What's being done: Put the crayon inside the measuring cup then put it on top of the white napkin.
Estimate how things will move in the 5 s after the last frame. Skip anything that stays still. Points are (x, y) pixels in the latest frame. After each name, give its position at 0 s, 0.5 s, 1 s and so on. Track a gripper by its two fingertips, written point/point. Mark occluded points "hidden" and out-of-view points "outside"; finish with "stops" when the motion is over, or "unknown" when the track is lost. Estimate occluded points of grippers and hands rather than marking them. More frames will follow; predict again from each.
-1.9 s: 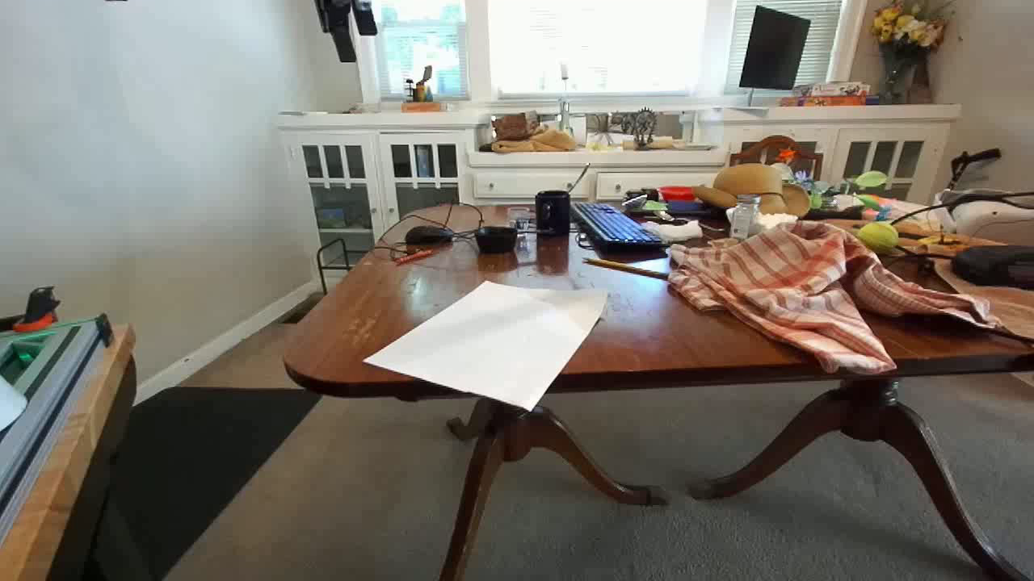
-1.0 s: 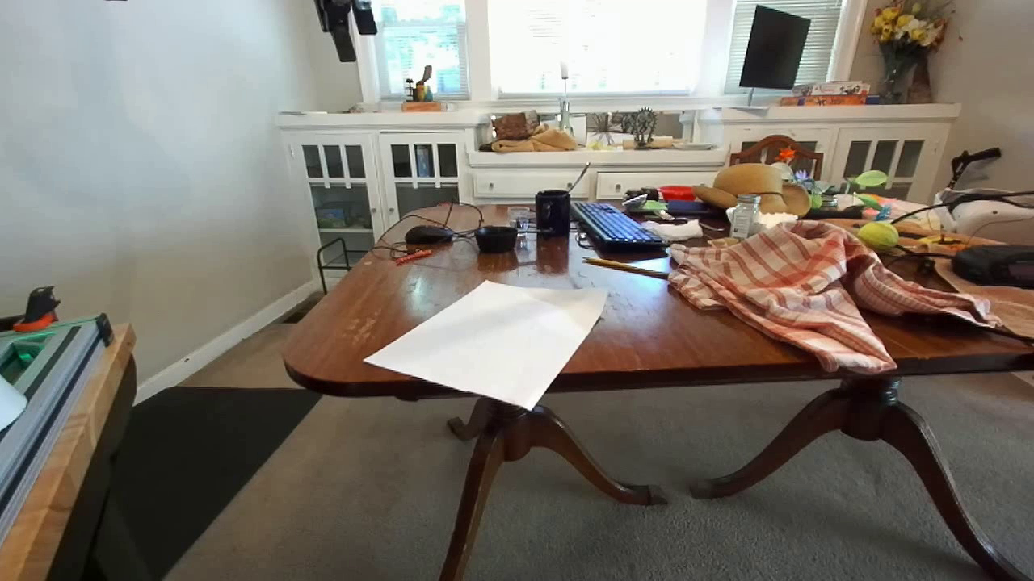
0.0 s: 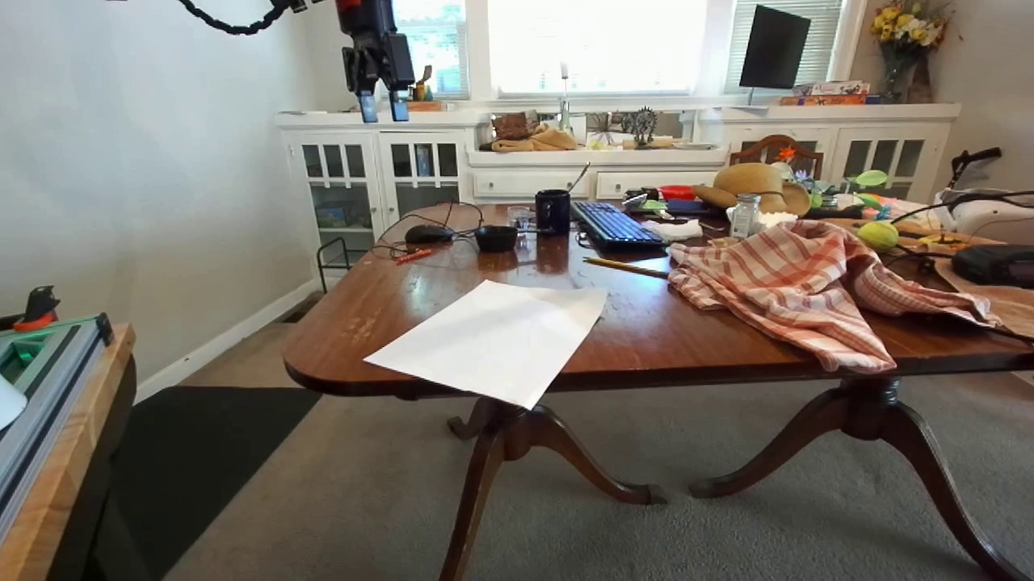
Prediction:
gripper: (402, 123)/(373, 125) (399, 178)/(370, 175) (393, 211)/(361, 205) (399, 212)/(368, 206) (418, 243)/(386, 236) (448, 254)/(418, 250) (466, 258)/(438, 255) (466, 252)/(440, 247) (459, 251)/(435, 244) (451, 252)/(424, 245) (449, 254)/(420, 248)

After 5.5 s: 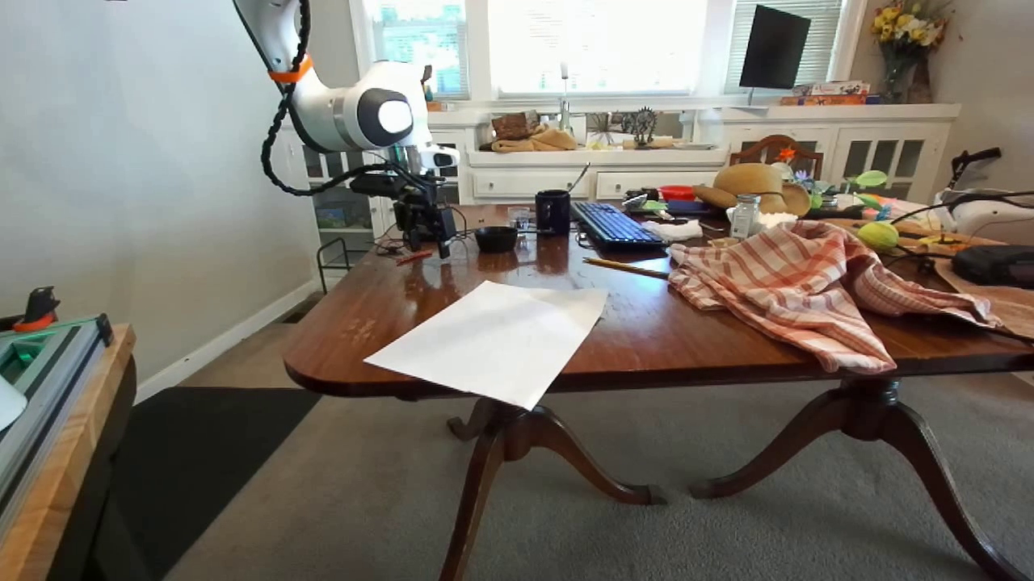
red-orange crayon: (414, 257) (414, 257) (414, 257) (414, 257) (414, 257) (414, 257) (416, 254) (425, 242) (442, 227) (469, 216) (484, 217)
gripper: (446, 257)/(419, 251) (440, 258)/(418, 254) (433, 258)/(415, 255) (424, 256)/(414, 255) (420, 257)/(414, 256) (419, 257)/(412, 256) (418, 258)/(412, 257) (419, 257)/(416, 256) (447, 225)/(444, 225) (476, 215)/(473, 215) (490, 216)/(488, 215)

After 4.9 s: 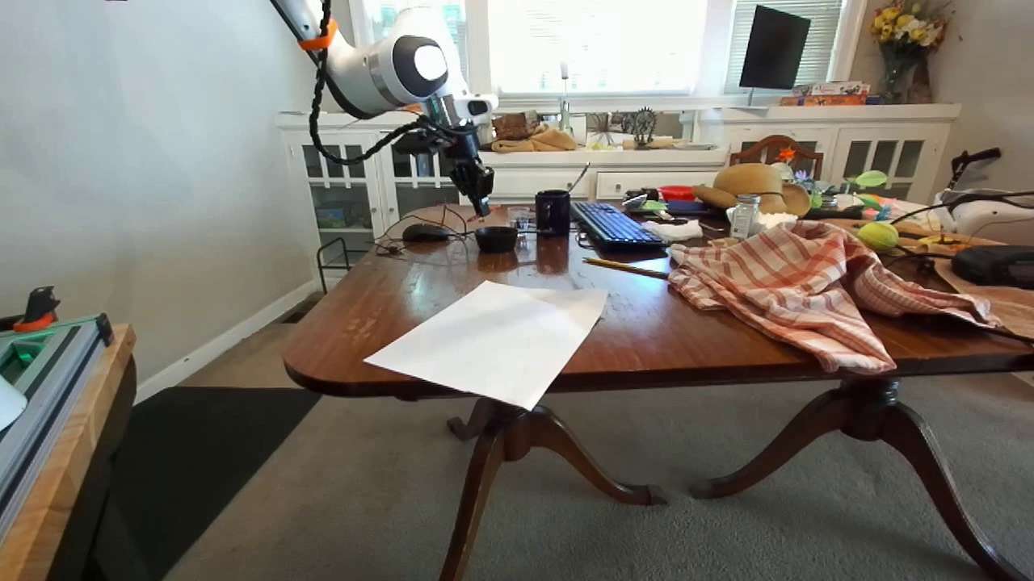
red-orange crayon: (481, 215) (492, 224) (502, 232) stops
gripper: (486, 215)/(484, 215) (504, 216)/(502, 215) (509, 220)/(507, 219) (520, 212)/(510, 207) (536, 206)/(520, 200) (537, 218)/(522, 210) (536, 226)/(523, 217) (534, 232)/(523, 222) (531, 232)/(521, 222) (529, 235)/(520, 226) (530, 237)/(524, 231)

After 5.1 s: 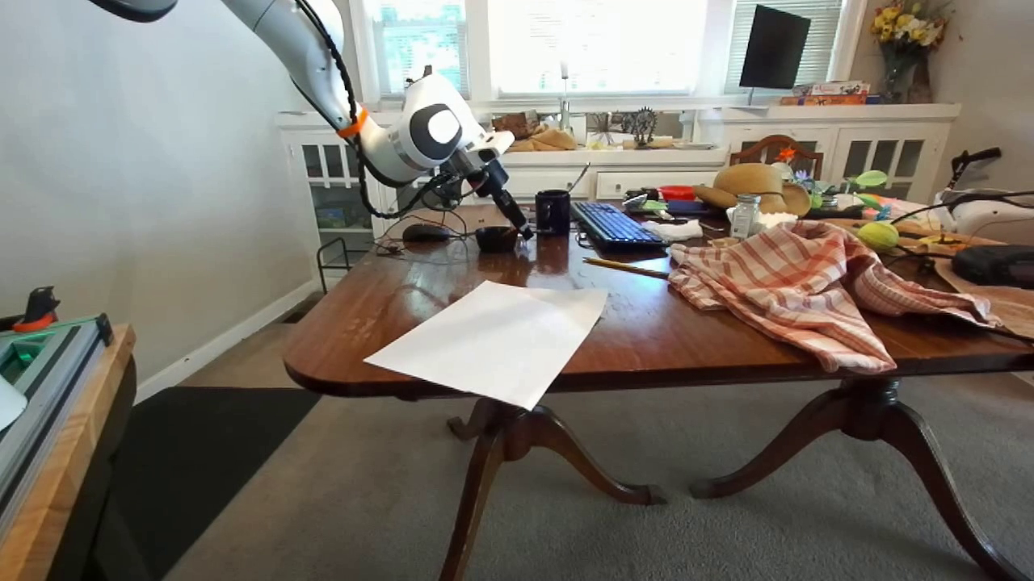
red-orange crayon: (502, 234) (501, 236) (494, 224) (487, 212) hidden hidden hidden hidden (495, 220) (492, 250) (489, 280)
black measuring cup: (504, 239) (503, 240) (497, 229) (492, 217) (486, 191) (487, 173) (499, 183) (502, 203) (500, 228) (497, 257) (494, 285)
gripper: (530, 237)/(524, 231) (530, 237)/(527, 234) (528, 235)/(526, 232) (518, 217)/(515, 215) (512, 190)/(508, 189) (518, 171)/(512, 170) (534, 182)/(527, 180) (548, 201)/(542, 198) (535, 232)/(530, 227) (531, 256)/(526, 251) (532, 288)/(528, 282)

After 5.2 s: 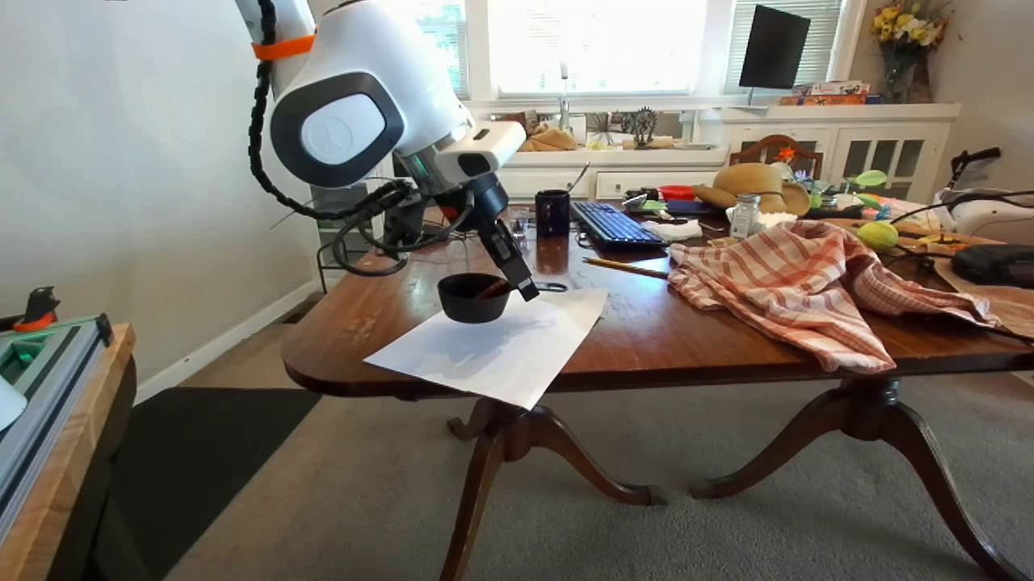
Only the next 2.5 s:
gripper: (532, 296)/(527, 289) (533, 305)/(528, 298) (540, 309)/(525, 290) (546, 274)/(522, 251) (508, 208)/(484, 195) (500, 151)/(470, 147)

